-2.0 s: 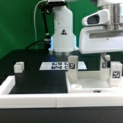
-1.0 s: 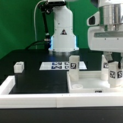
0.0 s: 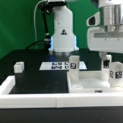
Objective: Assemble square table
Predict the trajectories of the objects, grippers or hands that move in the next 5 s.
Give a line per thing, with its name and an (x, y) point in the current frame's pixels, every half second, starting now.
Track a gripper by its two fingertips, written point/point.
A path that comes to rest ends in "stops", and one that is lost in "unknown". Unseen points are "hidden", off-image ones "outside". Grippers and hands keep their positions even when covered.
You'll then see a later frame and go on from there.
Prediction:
gripper: (107, 67)/outside (104, 67)/outside (105, 68)/outside (110, 67)/outside (112, 67)/(122, 67) (112, 67)/(122, 68) (114, 67)/(120, 68) (112, 66)/(120, 69) (108, 66)/outside (105, 68)/outside (105, 67)/outside

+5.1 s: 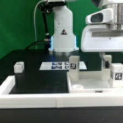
gripper: (108, 68)/outside (112, 68)/(122, 68) (112, 67)/(122, 68) (115, 67)/(122, 69) (115, 67)/(120, 69) (111, 66)/outside (107, 68)/outside (106, 69)/outside (110, 69)/outside (112, 69)/(122, 69) (111, 68)/(120, 69)

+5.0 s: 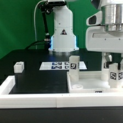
white table leg: (116, 76) (116, 76) (117, 76) (117, 76) (117, 76) (116, 76) (115, 76) (114, 76) (111, 75) (107, 75) (107, 75)
white square tabletop with attached legs: (96, 84) (96, 84) (96, 84) (96, 84) (96, 84) (95, 83) (94, 83) (93, 82) (91, 82) (89, 81) (88, 81)
gripper: (111, 68)/(120, 69) (112, 68)/(117, 70) (112, 68)/(119, 70) (107, 68)/outside (105, 69)/outside (106, 69)/outside (111, 69)/(122, 69) (106, 69)/(117, 70) (99, 68)/(110, 70) (94, 67)/(115, 70) (95, 66)/(117, 69)

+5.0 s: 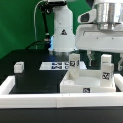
gripper: (95, 66)/(117, 69) (90, 57)/(110, 59) (89, 58)/(110, 60) (89, 58)/(110, 60) (89, 58)/(110, 60) (81, 54)/(103, 55) (58, 50)/(80, 49) (49, 50)/(71, 50) (22, 53)/(43, 53) (12, 53)/(32, 54) (6, 56)/(24, 58)

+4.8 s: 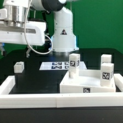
white table leg: (19, 67) (19, 67) (19, 67) (19, 67) (19, 67) (19, 67) (19, 67) (19, 67) (19, 67) (19, 65) (21, 55)
gripper: (5, 55)/(24, 56) (7, 57)/(25, 59) (9, 61)/(26, 62) (11, 63)/(27, 63) (10, 63)/(26, 63) (11, 63)/(26, 62) (9, 64)/(25, 63) (10, 66)/(25, 65) (14, 67)/(21, 67) (15, 67)/(21, 67) (19, 51)/(26, 51)

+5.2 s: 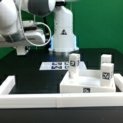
white table leg: (22, 50) (22, 52) (22, 51) (28, 50) (26, 48) (29, 47) (44, 48) (52, 49) (56, 53) (59, 59) (72, 65)
gripper: (18, 50)/(25, 49) (19, 52)/(26, 51) (19, 50)/(27, 50) (24, 51)/(32, 51) (24, 47)/(33, 48) (26, 47)/(35, 48) (42, 46)/(52, 47) (43, 47)/(52, 47) (55, 53)/(65, 54) (54, 59)/(64, 59) (67, 63)/(76, 63)

